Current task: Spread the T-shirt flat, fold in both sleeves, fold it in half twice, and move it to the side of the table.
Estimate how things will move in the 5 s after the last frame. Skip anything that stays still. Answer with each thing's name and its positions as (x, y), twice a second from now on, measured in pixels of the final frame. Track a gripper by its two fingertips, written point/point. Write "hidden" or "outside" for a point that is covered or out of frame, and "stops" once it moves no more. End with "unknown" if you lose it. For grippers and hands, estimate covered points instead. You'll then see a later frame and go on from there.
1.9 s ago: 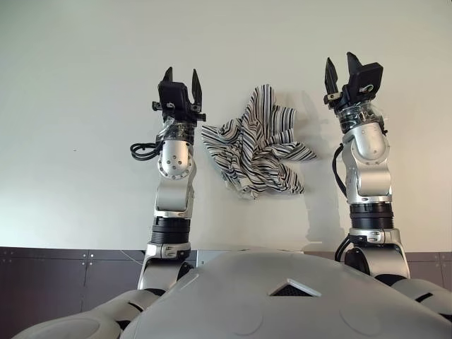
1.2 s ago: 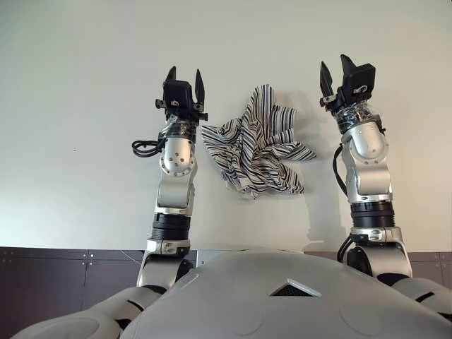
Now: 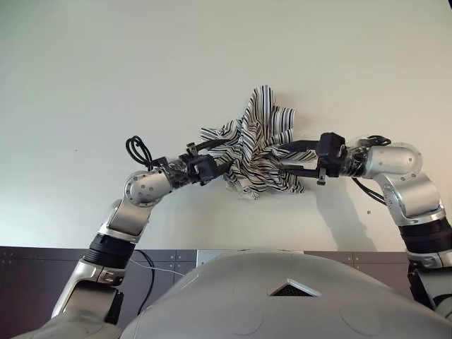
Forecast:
black and white striped T-shirt: (257, 147) (251, 147) (247, 146) (252, 151) (260, 128) (262, 122) (264, 124) (265, 125) (256, 108) (270, 113) (272, 114)
left gripper: (232, 140)/(233, 162) (218, 150)/(220, 173) (210, 158)/(212, 180) (221, 173)/(224, 194) (193, 132)/(207, 145) (195, 133)/(206, 143) (207, 149)/(212, 157) (219, 165)/(217, 172) (186, 97)/(188, 103) (210, 135)/(210, 139) (253, 149)/(252, 154)
right gripper: (277, 146)/(276, 167) (304, 123)/(300, 141) (297, 109)/(293, 130) (290, 123)/(289, 141) (316, 106)/(310, 124) (319, 97)/(312, 115) (316, 92)/(307, 110) (312, 87)/(303, 106) (305, 93)/(296, 113) (279, 126)/(277, 145) (315, 116)/(305, 133)

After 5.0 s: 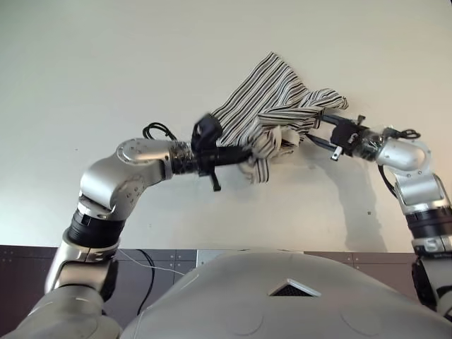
black and white striped T-shirt: (272, 114) (270, 109) (270, 109) (269, 107) (268, 89) (277, 50) (266, 69) (265, 37) (258, 2) (282, 69) (267, 152)
left gripper: (253, 149)/(252, 154) (270, 75)/(270, 78) (271, 73)/(271, 76) (263, 69)/(263, 73) (229, 46)/(229, 49) (196, 4)/(196, 5) (192, 24)/(193, 29) (180, 0)/(181, 0) outside (206, 59)/(208, 66) (232, 208)/(230, 214)
right gripper: (315, 116)/(305, 133) (278, 153)/(268, 159) (265, 145)/(262, 152) (279, 139)/(277, 142) (332, 95)/(330, 99) (390, 2)/(389, 3) (358, 13)/(357, 20) (346, 0)/(346, 0) outside (375, 16)/(377, 23) (359, 204)/(362, 210)

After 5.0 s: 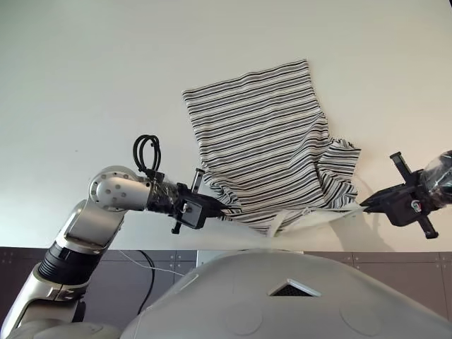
black and white striped T-shirt: (267, 152) (269, 156) (272, 157) (281, 137) (287, 132) (290, 131) (290, 131) (304, 126) (320, 120) (310, 129) (294, 140)
left gripper: (232, 208)/(230, 214) (216, 126)/(219, 141) (217, 105)/(220, 117) (223, 70)/(225, 83) (206, 119)/(206, 132) (193, 156)/(191, 167) (207, 164)/(208, 179) (220, 158)/(224, 178) (238, 141)/(240, 161) (230, 152)/(231, 170) (223, 149)/(225, 167)
right gripper: (359, 204)/(362, 210) (349, 147)/(349, 161) (318, 100)/(317, 115) (316, 76)/(315, 89) (322, 76)/(320, 90) (323, 76)/(321, 90) (313, 86)/(311, 100) (326, 97)/(325, 111) (341, 77)/(339, 90) (334, 65)/(333, 80) (344, 93)/(341, 107)

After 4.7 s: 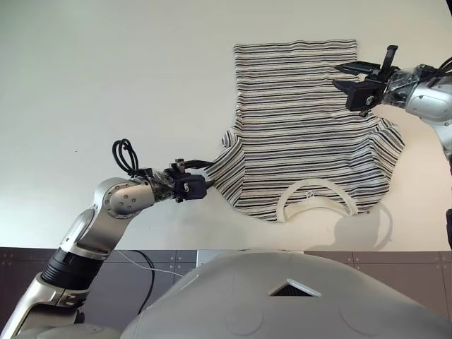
black and white striped T-shirt: (302, 136) (288, 143) (274, 150) (272, 143) (270, 138) (270, 142) (270, 147) (269, 147) (267, 148) (261, 149) (258, 149)
left gripper: (215, 164)/(215, 181) (229, 139)/(232, 157) (243, 114)/(249, 133) (245, 94)/(248, 114) (234, 132)/(236, 150) (223, 178)/(222, 196) (197, 166)/(202, 184) (161, 157)/(175, 169) (158, 183)/(168, 186) (155, 180)/(160, 183) (158, 175)/(160, 178)
right gripper: (334, 67)/(332, 82) (350, 111)/(348, 124) (367, 155)/(364, 166) (377, 160)/(375, 172) (354, 121)/(353, 134) (328, 77)/(325, 91) (365, 79)/(359, 92) (422, 80)/(411, 91) outside (448, 79)/(433, 90) (442, 83)/(427, 94)

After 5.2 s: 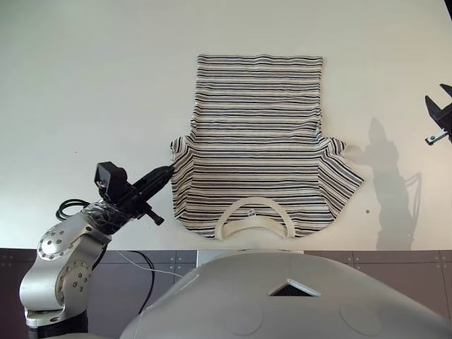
left gripper: (172, 166)/(174, 169) (212, 182)/(213, 192) (202, 186)/(206, 196) (197, 195)/(201, 204) (206, 194)/(210, 203) (211, 190)/(216, 200) (215, 185)/(219, 196) (211, 184)/(215, 195) (182, 208)/(182, 222) (204, 210)/(199, 224) (205, 212)/(199, 222)
right gripper: (440, 84)/(425, 95) (424, 81)/(411, 93) (386, 143)/(376, 151) (365, 177)/(354, 181) (364, 176)/(357, 177) (345, 176)/(340, 178) (316, 179)/(311, 184) (311, 178)/(306, 187) (357, 170)/(351, 178) (350, 169)/(344, 177) (357, 184)/(353, 196)

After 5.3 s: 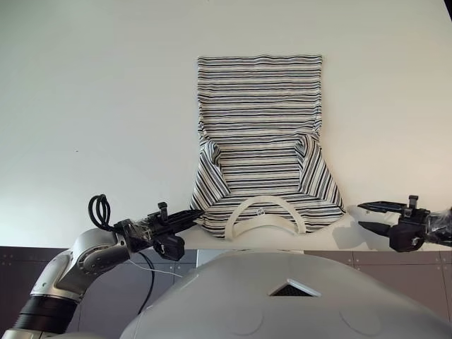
black and white striped T-shirt: (263, 147) (263, 147) (263, 150) (265, 157) (267, 140) (265, 127) (265, 125) (263, 127) (257, 132) (254, 136) (253, 136)
left gripper: (203, 211)/(198, 222) (205, 212)/(200, 222) (205, 213)/(199, 223) (194, 201)/(191, 211) (187, 124)/(184, 133) (199, 69)/(203, 78) (220, 90)/(227, 99) (249, 135)/(249, 145) (228, 111)/(226, 122) (218, 132)/(215, 144) (221, 184)/(220, 198)
right gripper: (357, 206)/(358, 222) (335, 196)/(337, 214) (336, 202)/(341, 211) (355, 188)/(357, 197) (369, 124)/(368, 135) (337, 83)/(332, 93) (328, 82)/(320, 96) (306, 100)/(304, 119) (292, 130)/(295, 147) (315, 141)/(317, 159) (364, 131)/(358, 150)

